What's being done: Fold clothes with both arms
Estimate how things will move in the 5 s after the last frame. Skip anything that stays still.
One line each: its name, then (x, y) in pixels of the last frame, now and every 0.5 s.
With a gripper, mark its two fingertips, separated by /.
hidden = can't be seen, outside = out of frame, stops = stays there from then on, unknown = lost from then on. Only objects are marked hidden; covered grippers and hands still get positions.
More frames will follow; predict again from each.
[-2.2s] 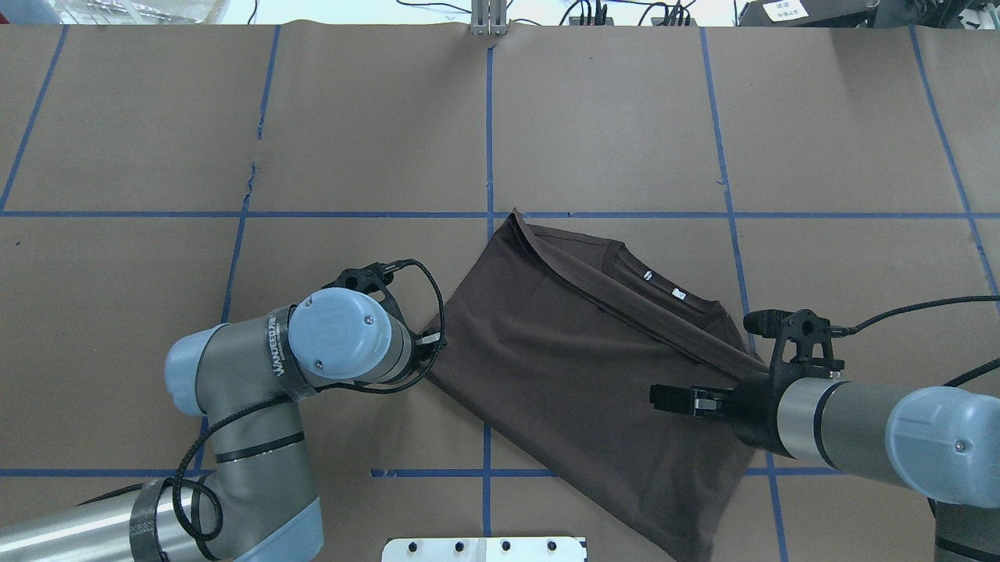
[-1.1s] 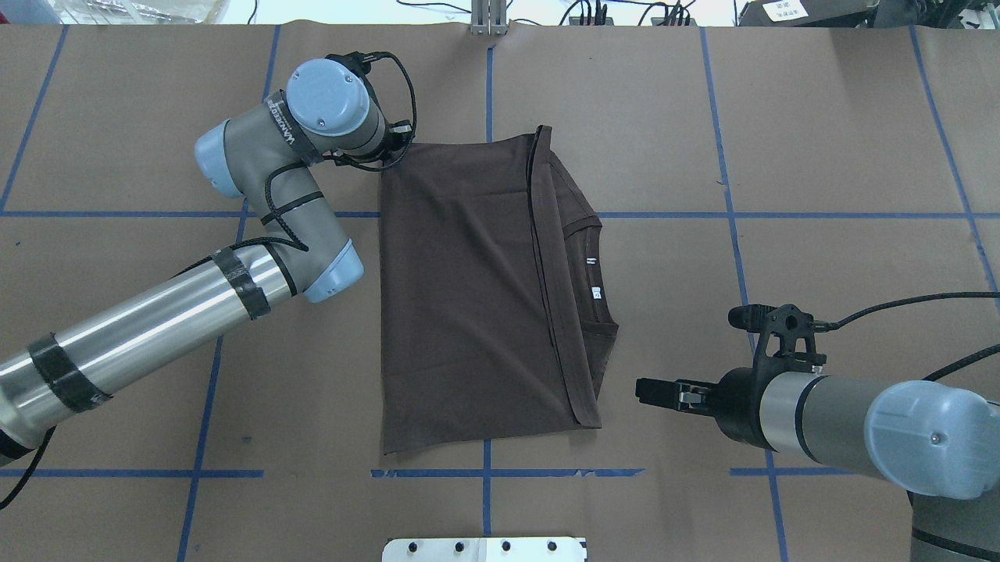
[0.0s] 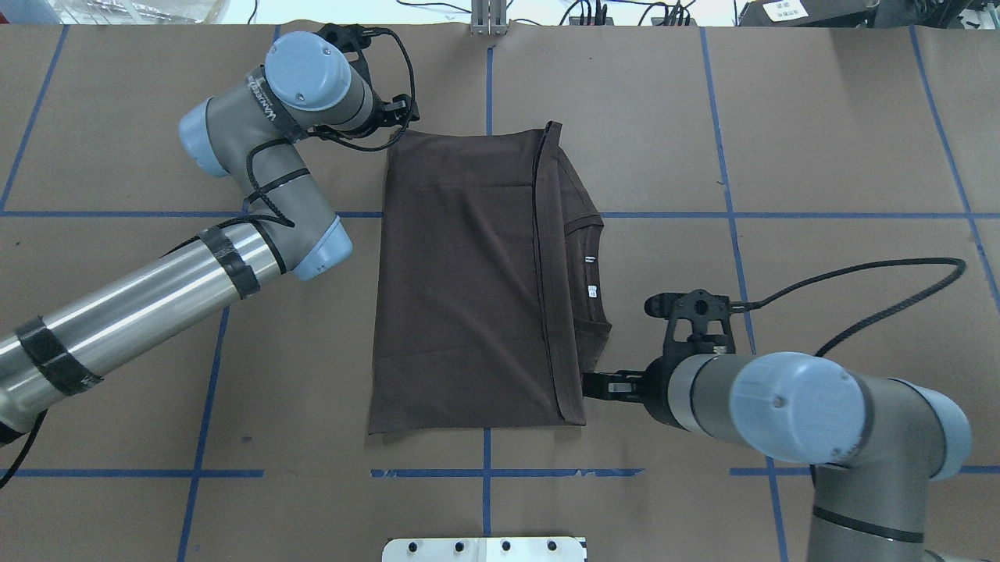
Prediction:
robot's left gripper: (352, 134)/(402, 124) (331, 158)/(388, 148) (337, 178)/(395, 169) (336, 179)/(394, 170) (334, 181)/(392, 171) (332, 183)/(390, 173) (332, 183)/(391, 173) (334, 183)/(392, 173) (335, 181)/(394, 171) (332, 186)/(391, 176) (348, 307)/(404, 285)
robot's right gripper: (596, 383)/(659, 384) (549, 383)/(612, 376) (551, 400)/(611, 389) (551, 406)/(610, 395) (556, 410)/(615, 399) (565, 412)/(624, 401) (578, 404)/(637, 391) (608, 396)/(667, 383) (626, 374)/(687, 360) (561, 293)/(621, 282) (538, 274)/(599, 271)

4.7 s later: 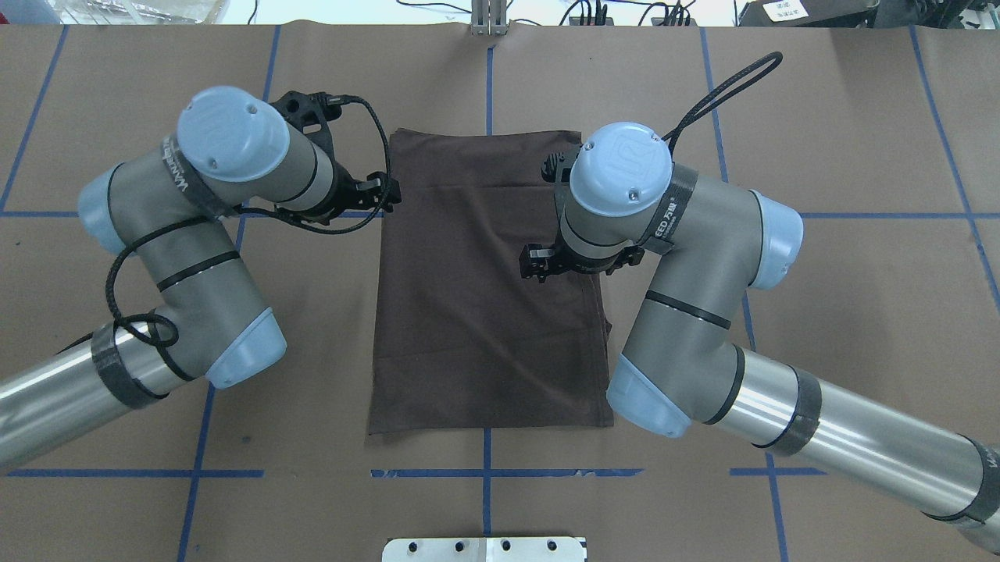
robot's left gripper: (331, 222)/(388, 210) (370, 374)/(424, 346) (368, 421)/(421, 389) (357, 435)/(410, 403) (362, 440)/(407, 414) (371, 436)/(400, 418) (387, 426)/(389, 424) (392, 422)/(394, 420) (391, 419)/(394, 418) stops
robot's right gripper: (544, 277)/(605, 270) (544, 275)/(604, 276) (552, 282)/(611, 283) (551, 282)/(609, 283) (551, 282)/(610, 284) (552, 281)/(610, 283) (555, 281)/(613, 283) (555, 320)/(612, 338) (541, 390)/(595, 417) (542, 402)/(597, 430) (541, 386)/(596, 414)

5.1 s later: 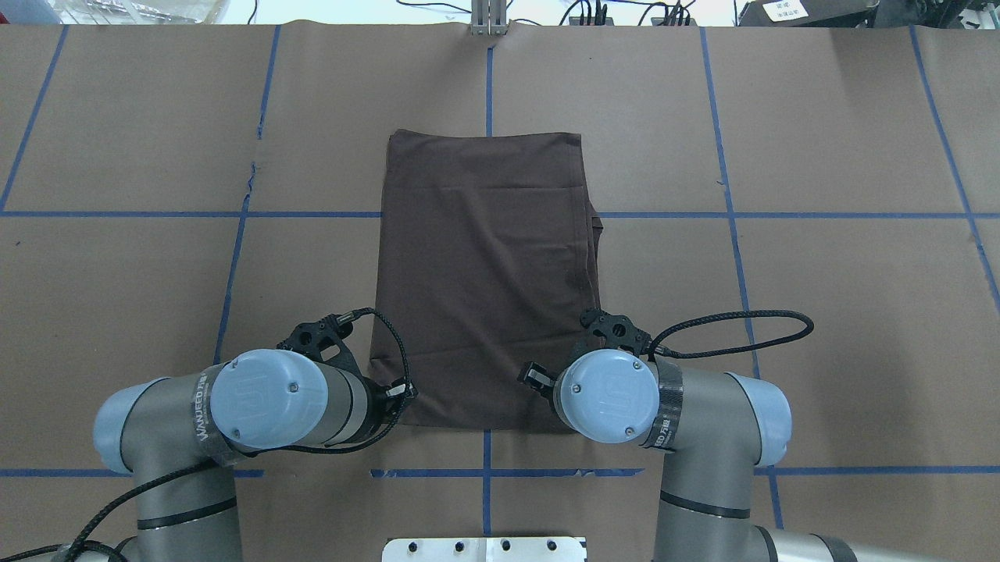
dark brown T-shirt: (487, 284) (487, 284) (487, 282) (487, 281) (487, 281) (487, 281) (487, 295) (486, 307) (486, 287) (486, 273) (486, 265)
robot's left gripper: (390, 413)/(392, 412) (389, 410)/(391, 409) (388, 405)/(390, 403) (387, 402)/(389, 401) (387, 401)/(389, 399) (386, 399)/(388, 398) (380, 415)/(383, 414) (373, 454)/(376, 453) (380, 376)/(382, 375) (373, 289)/(376, 288) (385, 240)/(388, 239)
robot's right gripper: (543, 385)/(597, 414) (548, 390)/(601, 418) (549, 396)/(603, 423) (553, 398)/(595, 419) (564, 401)/(575, 407) (552, 391)/(555, 392) (558, 406)/(560, 408) (557, 428)/(560, 429) (551, 341)/(554, 342) (554, 282)/(556, 284) (544, 248)/(546, 249)

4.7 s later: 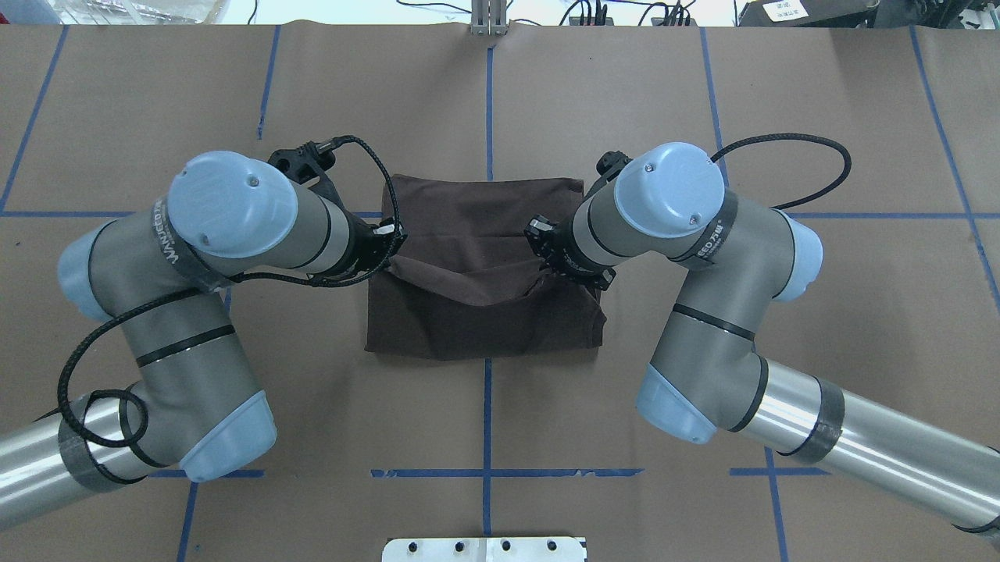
robot's left gripper: (381, 263)/(383, 262) (388, 219)/(390, 218) (364, 130)/(387, 116) (293, 111)/(344, 89) (131, 94)/(189, 90) outside outside outside outside stops
robot's right gripper: (547, 267)/(549, 269) (548, 230)/(550, 231) (557, 153)/(582, 171) (559, 106)/(607, 137) (667, 93)/(724, 107) (851, 114)/(912, 113) (919, 152)/(982, 150) (945, 188)/outside outside outside outside

